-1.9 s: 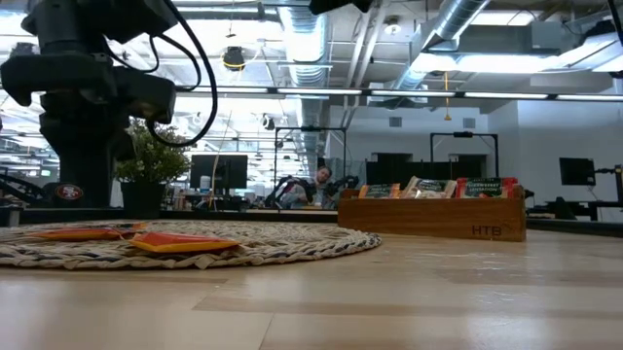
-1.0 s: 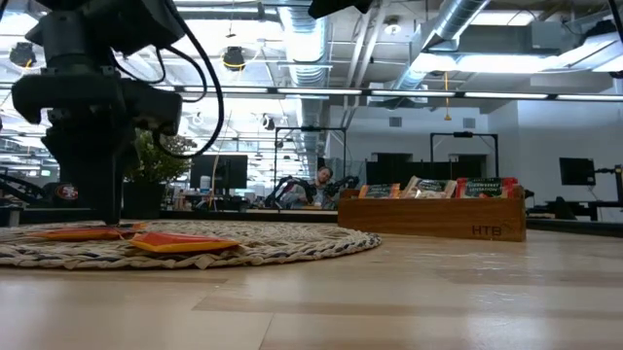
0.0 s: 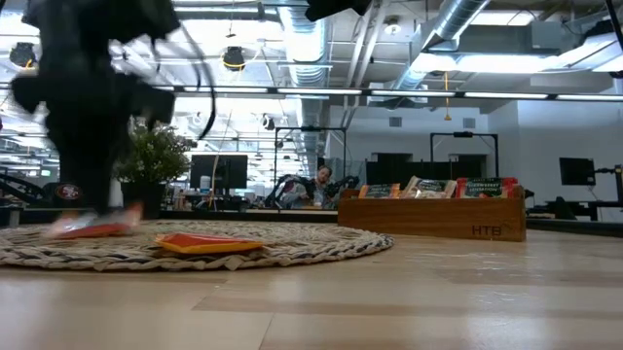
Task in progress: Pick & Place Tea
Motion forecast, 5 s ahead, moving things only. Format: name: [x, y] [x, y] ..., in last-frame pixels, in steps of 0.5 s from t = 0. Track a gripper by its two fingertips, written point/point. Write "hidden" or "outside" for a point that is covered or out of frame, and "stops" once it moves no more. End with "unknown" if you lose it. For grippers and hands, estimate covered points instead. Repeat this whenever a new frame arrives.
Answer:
orange tea packet: [94, 224] [186, 120] [215, 68] [221, 60] [227, 52] [234, 52] [235, 51] [245, 71] [288, 93] [332, 106] [366, 89]
robot's left gripper: [105, 213]/[105, 213] [189, 80]/[189, 80] [207, 41]/[207, 41] [217, 30]/[217, 30] [217, 29]/[217, 29] [222, 24]/[222, 24] [224, 22]/[224, 22] [225, 21]/[225, 21] [176, 70]/[176, 70] [146, 102]/[146, 102] [146, 95]/[146, 95]
robot's right gripper: [312, 4]/[310, 17] [294, 5]/[295, 18] [268, 3]/[272, 22] [243, 26]/[251, 47] [235, 12]/[242, 35] [236, 16]/[241, 31] [240, 26]/[240, 27] [244, 35]/[244, 35] [285, 64]/[285, 64] [332, 93]/[332, 93] [365, 70]/[365, 70]

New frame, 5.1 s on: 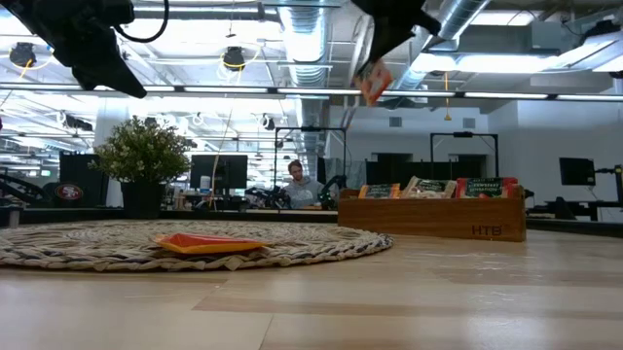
orange tea packet: [373, 81] [356, 103] [375, 145] [377, 169] [372, 182] [375, 187] [376, 197] stops
robot's left gripper: [146, 94]/[146, 94] [153, 87]/[153, 87] [159, 84]/[159, 84] [161, 82]/[161, 82] [160, 83]/[160, 83] [160, 83]/[160, 83] [161, 82]/[161, 82] [160, 80]/[160, 80] [186, 69]/[186, 69] [250, 86]/[250, 86] [232, 158]/[232, 158]
robot's right gripper: [370, 62]/[370, 62] [363, 82]/[363, 82] [381, 123]/[381, 123] [376, 151]/[376, 151] [380, 162]/[380, 162] [381, 162]/[381, 162] [376, 164]/[385, 167] [366, 91]/[377, 102] [411, 32]/[416, 43] [467, 14]/[467, 29] [507, 1]/[502, 17]

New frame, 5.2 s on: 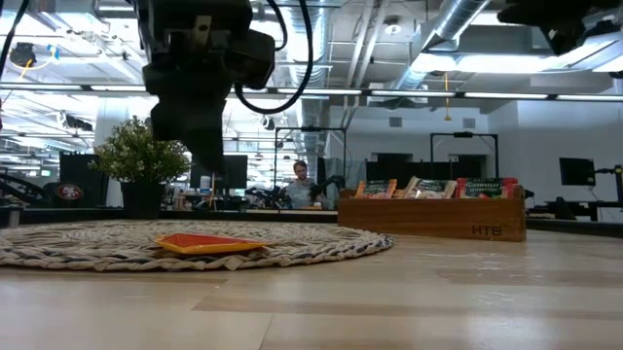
orange tea packet: [207, 243] [207, 243] [207, 243] [206, 244] [201, 235] [210, 234] [222, 235] [216, 237] [216, 237] [215, 237] [216, 232]
robot's left gripper: [219, 170]/[219, 170] [215, 165]/[218, 158] [193, 223]/[200, 209] [184, 241]/[189, 236] [187, 250]/[191, 251] [196, 251]/[196, 251] [190, 222]/[190, 222] [203, 194]/[203, 194] [219, 178]/[219, 178] [217, 188]/[223, 184] [189, 246]/[193, 252]
robot's right gripper: outside/[498, 15] [506, 13]/[501, 29] [507, 15]/[501, 30] [505, 16]/[499, 31] [497, 20]/[493, 34] [496, 16]/[493, 31] stops

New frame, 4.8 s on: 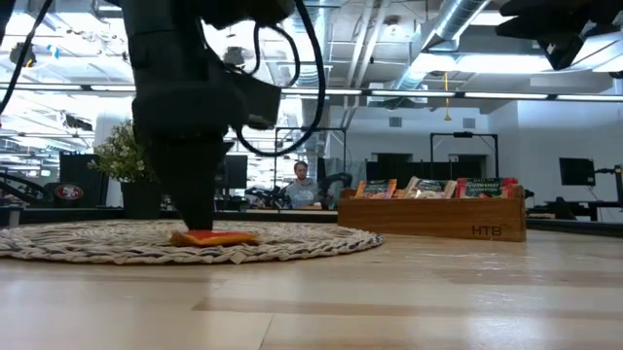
orange tea packet: [213, 237] [224, 213] [268, 134] [351, 29] [366, 29] [381, 29] [383, 34] [380, 42] [378, 46] [367, 56] [367, 63]
robot's left gripper: [198, 232]/[202, 238] [204, 235]/[204, 236] [253, 139]/[253, 139] [339, 26]/[339, 26] [351, 22]/[351, 22] [375, 31]/[375, 31] [373, 36]/[373, 36] [367, 41]/[367, 41] [368, 42]/[368, 42] [360, 43]/[360, 43] [357, 46]/[357, 46]
robot's right gripper: [499, 14]/[495, 30] [499, 15]/[495, 31] outside/[494, 18] outside/[439, 30] outside/[403, 39] [393, 2]/[389, 46] [377, 21]/[376, 59] [379, 34]/[378, 52] [381, 50]/[381, 51] [378, 63]/[378, 63] [377, 65]/[377, 65]

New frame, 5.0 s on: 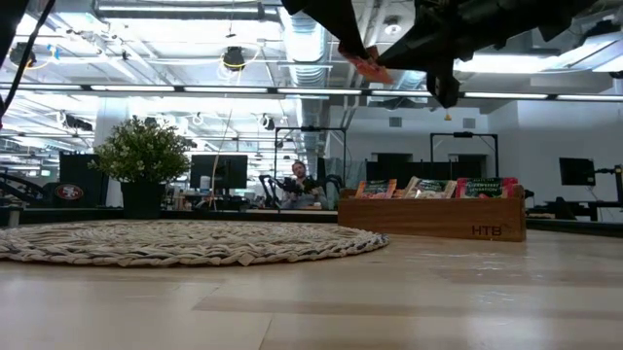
orange tea packet: [367, 63] [369, 59] [371, 57] [372, 54] [380, 51] [333, 145] [295, 216] [291, 226] stops
robot's left gripper: [357, 46]/[357, 46] [355, 48]/[355, 48] [345, 54]/[345, 54] [352, 50]/[352, 50] [365, 45]/[365, 45] [368, 44]/[368, 44] [356, 53]/[356, 53] [214, 123]/[214, 123] [155, 129]/[155, 129] [131, 98]/[131, 98] [128, 82]/[128, 82]
robot's right gripper: [377, 65]/[377, 65] [379, 51]/[379, 51] [406, 38]/[406, 38] [396, 32]/[393, 62] [384, 23]/[380, 64] [372, 48]/[372, 74] [374, 66]/[374, 66] [389, 67]/[389, 67] [346, 77]/[346, 77] [296, 145]/[296, 145] [294, 169]/[322, 189]

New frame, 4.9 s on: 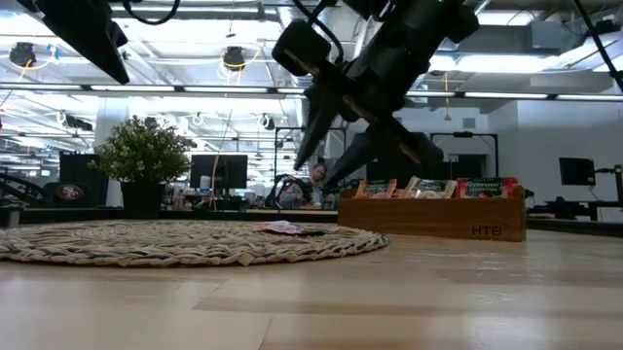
orange tea packet: [290, 228] [290, 228] [290, 228] [290, 229] [291, 229] [292, 229] [297, 230] [305, 230] stops
round woven placemat: [182, 242] [182, 242] [182, 242] [184, 242] [192, 243] [200, 243] [204, 243] stops
robot's left gripper: [127, 83]/[127, 83] [131, 82]/[131, 82] [133, 82]/[133, 82] [138, 81]/[138, 81] [140, 80]/[140, 80] stops
robot's right gripper: [296, 165]/[317, 181] [302, 192]/[337, 214] [266, 165]/[289, 186] [267, 169]/[289, 189] [278, 183]/[303, 202] [246, 214]/[275, 233] [300, 209]/[330, 219] [318, 213]/[344, 221] [343, 222]/[368, 226] [283, 189]/[307, 200] [296, 201]/[319, 210]

